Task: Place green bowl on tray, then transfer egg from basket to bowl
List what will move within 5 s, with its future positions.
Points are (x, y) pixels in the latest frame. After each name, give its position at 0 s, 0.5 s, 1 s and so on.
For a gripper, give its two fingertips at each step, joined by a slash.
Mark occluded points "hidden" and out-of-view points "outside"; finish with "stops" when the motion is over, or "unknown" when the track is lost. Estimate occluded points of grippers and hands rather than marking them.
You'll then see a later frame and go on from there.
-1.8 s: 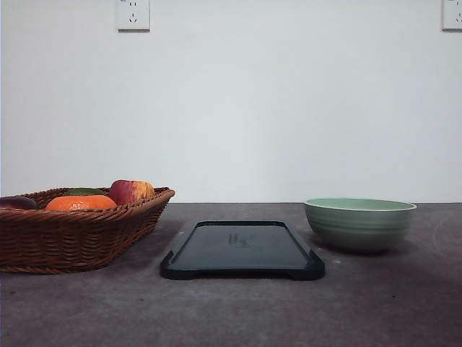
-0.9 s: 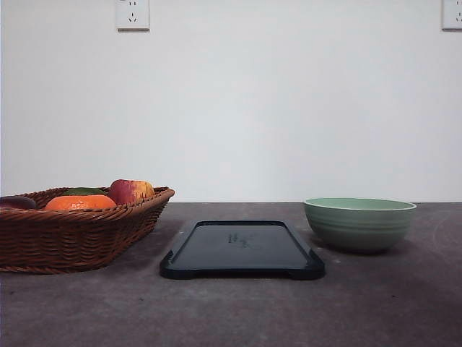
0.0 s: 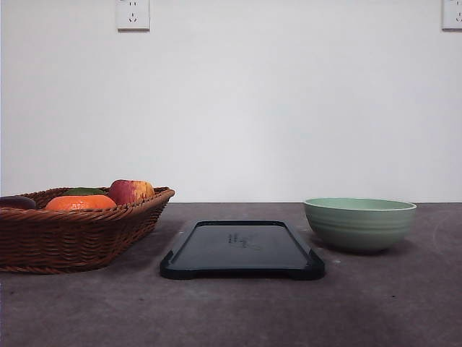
green bowl: (359, 225) (359, 225) (359, 225) (359, 225) (359, 225) (348, 214) (306, 172) (263, 131) (228, 181) (232, 218) (233, 220)
robot's right gripper: outside outside (449, 76)/outside (422, 110)/(452, 120) (398, 168)/(424, 176) (403, 216)/(409, 218) (400, 181)/(400, 181) (311, 123)/(311, 123) (262, 174)/(262, 174) (261, 205)/(269, 206) (258, 157)/(274, 161)

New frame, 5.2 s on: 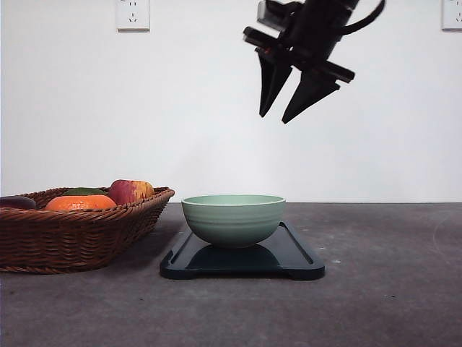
brown egg: hidden hidden hidden hidden hidden hidden hidden hidden hidden (84, 147) (178, 112)
robot's left gripper: outside outside outside (38, 62)/(65, 50) (73, 163)/(105, 158) (73, 213)/(105, 212) (72, 239)/(103, 239) (80, 238)/(98, 238) (84, 235)/(94, 234) (94, 162)/(105, 161) (189, 125)/(203, 120)
robot's right gripper: (258, 117)/(273, 122) (311, 115)/(327, 120) (398, 99)/(418, 106) (400, 90)/(420, 97) stops

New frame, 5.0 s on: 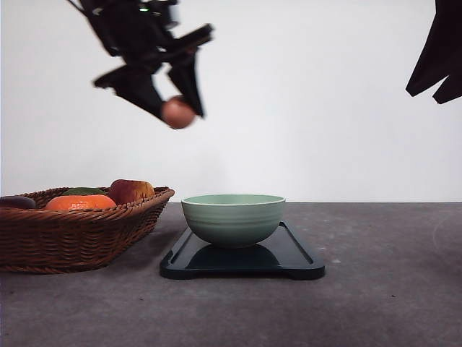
brown egg: (178, 112) (217, 169) (227, 203) (236, 211) hidden hidden hidden hidden hidden hidden hidden
robot's left gripper: (189, 125)/(203, 120) (226, 183)/(241, 179) (236, 226)/(251, 224) (243, 230)/(272, 226) (230, 193)/(267, 186) (206, 114)/(241, 103) (74, 117)/(114, 105) outside outside outside outside
robot's right gripper: (401, 91)/(421, 98) (402, 93)/(422, 99) (402, 93)/(422, 99) (402, 93)/(422, 100) (408, 99)/(428, 105) (408, 99)/(428, 105) (407, 98)/(427, 105) (404, 95)/(424, 101) (412, 97)/(413, 97) stops

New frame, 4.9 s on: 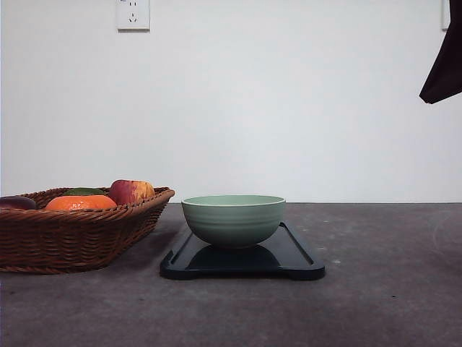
robot's right gripper: (412, 97)/(413, 97) (412, 97)/(413, 97) (412, 97)/(413, 97) (429, 78)/(430, 78) outside outside stops

